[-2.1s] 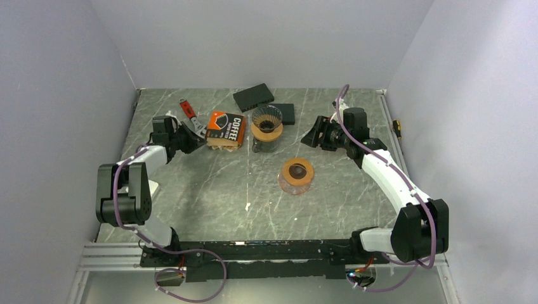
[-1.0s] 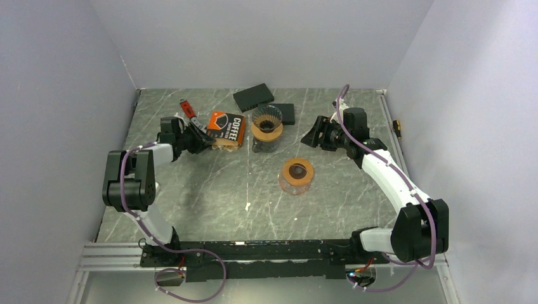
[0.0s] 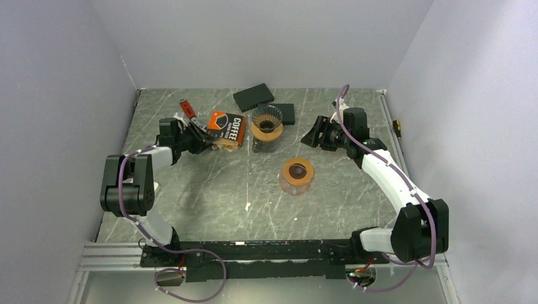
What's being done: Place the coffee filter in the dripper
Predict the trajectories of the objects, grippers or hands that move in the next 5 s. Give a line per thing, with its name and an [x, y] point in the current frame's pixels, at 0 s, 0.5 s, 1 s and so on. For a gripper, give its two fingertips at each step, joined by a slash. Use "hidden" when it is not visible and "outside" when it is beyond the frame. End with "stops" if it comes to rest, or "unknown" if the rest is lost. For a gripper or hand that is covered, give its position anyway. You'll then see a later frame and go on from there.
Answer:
robot's left gripper: [212, 144]/[216, 139] [210, 146]/[216, 139] [210, 143]/[214, 138] [211, 139]/[212, 138] [210, 142]/[210, 142] [206, 146]/[208, 144] [207, 144]/[210, 141] [208, 143]/[211, 139] [210, 138]/[210, 138] [208, 141]/[208, 141] [203, 142]/[203, 142]

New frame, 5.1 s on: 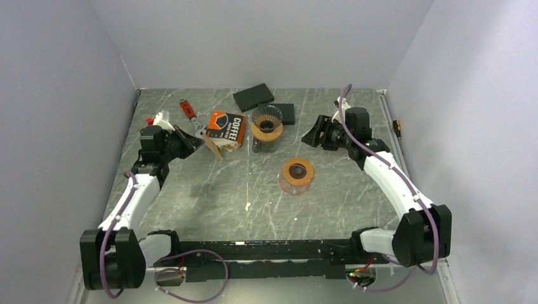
brown paper coffee filter: [213, 146] [221, 119] [243, 122] [256, 143] [257, 149] [258, 153] [258, 155] [257, 151] [278, 117] [279, 103] [274, 106]
robot's left gripper: [203, 141]/[203, 141] [208, 122]/[208, 122] [227, 125]/[227, 125] [235, 140]/[235, 140] [235, 142]/[235, 142] [236, 149]/[236, 149] [237, 150]/[237, 150] [237, 135]/[239, 161] [229, 129]/[241, 145] [221, 130]/[239, 127] [219, 118]/[239, 114]
robot's right gripper: [303, 139]/[315, 141] [301, 132]/[319, 134] [295, 131]/[309, 127] [290, 137]/[301, 130] [279, 142]/[289, 131] [267, 148]/[276, 137] [262, 151]/[267, 144] [263, 149]/[263, 149] [283, 120]/[284, 120] [284, 102]/[284, 102] [279, 105]/[280, 105]

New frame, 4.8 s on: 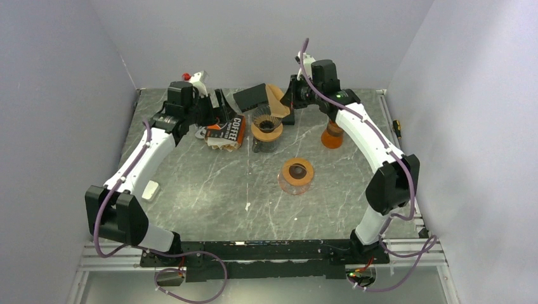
brown paper coffee filter: [277, 101] [268, 114] stops
robot's left gripper: [217, 118]/[236, 115] [227, 123]/[246, 118] [238, 120]/[256, 115] [245, 113]/[262, 108] [247, 115]/[265, 111] [246, 119]/[264, 116] [243, 121]/[259, 119] [240, 121]/[258, 120] [246, 122]/[261, 121] stops
robot's right gripper: [281, 102]/[282, 101] [273, 113]/[274, 113] [266, 118]/[277, 115] [263, 117]/[280, 114] [266, 111]/[285, 107] [266, 116]/[285, 113] [270, 116]/[287, 114] [271, 116]/[289, 113] [270, 119]/[288, 117] stops

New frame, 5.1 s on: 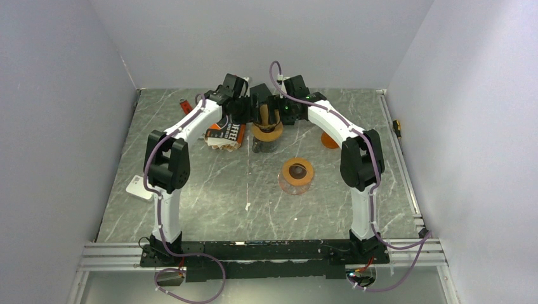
robot's left gripper: [246, 124]/[261, 122] [245, 123]/[261, 122] [244, 123]/[261, 123] [243, 123]/[262, 123] [242, 114]/[263, 113] [240, 113]/[260, 111] [240, 114]/[259, 112] [239, 112]/[259, 110] [229, 118]/[248, 120] [223, 144]/[242, 146] [227, 149]/[245, 150]
robot's right gripper: [270, 123]/[289, 119] [269, 124]/[288, 121] [269, 124]/[286, 123] [269, 125]/[286, 123] [270, 122]/[287, 121] [271, 118]/[289, 117] [276, 108]/[295, 107] [282, 108]/[302, 108] [292, 117]/[312, 116] [302, 134]/[323, 136] [314, 111]/[337, 115]

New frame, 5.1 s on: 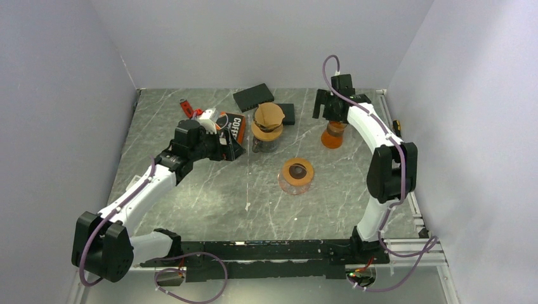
orange glass carafe: [333, 135] [334, 137] [334, 145] [333, 154] stops
robot's left gripper: [227, 149]/[245, 150] [227, 149]/[244, 150] [231, 149]/[248, 149] [237, 151]/[253, 151] [246, 162]/[262, 160] [251, 174]/[267, 169] [246, 168]/[263, 163] [241, 162]/[259, 158] [241, 165]/[259, 161] stops
robot's right gripper: [316, 117]/[338, 120] [320, 127]/[336, 129] [320, 137]/[335, 139] [319, 147]/[335, 148] [316, 137]/[338, 138] [298, 147]/[314, 145] [286, 163]/[299, 161] [280, 176]/[291, 175] [282, 166]/[298, 164] [281, 167]/[298, 164] [280, 170]/[297, 167]

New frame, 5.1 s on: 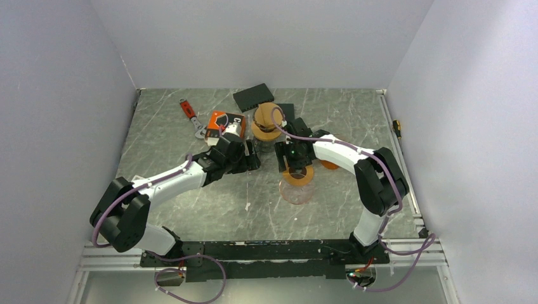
wooden dripper ring: [298, 173] [298, 173] [297, 173] [297, 173] [297, 173] [297, 172] [298, 167] [300, 156] [296, 148] [289, 144] [287, 141]
robot's left gripper: [241, 166]/[260, 163] [238, 165]/[257, 162] [235, 163]/[255, 159] [232, 160]/[252, 156] [231, 160]/[251, 156] [231, 160]/[251, 156] [231, 159]/[251, 155] [241, 152]/[260, 150] [265, 140]/[278, 142] [275, 143]/[282, 144] [278, 142]/[279, 142]
robot's right gripper: [280, 171]/[297, 167] [281, 175]/[295, 172] [284, 169]/[293, 167] [286, 168]/[293, 166] [287, 171]/[296, 169] [289, 171]/[294, 170] [292, 169]/[293, 169] [297, 155]/[298, 154] [290, 144]/[290, 144] [285, 143]/[285, 143] [280, 142]/[288, 141]

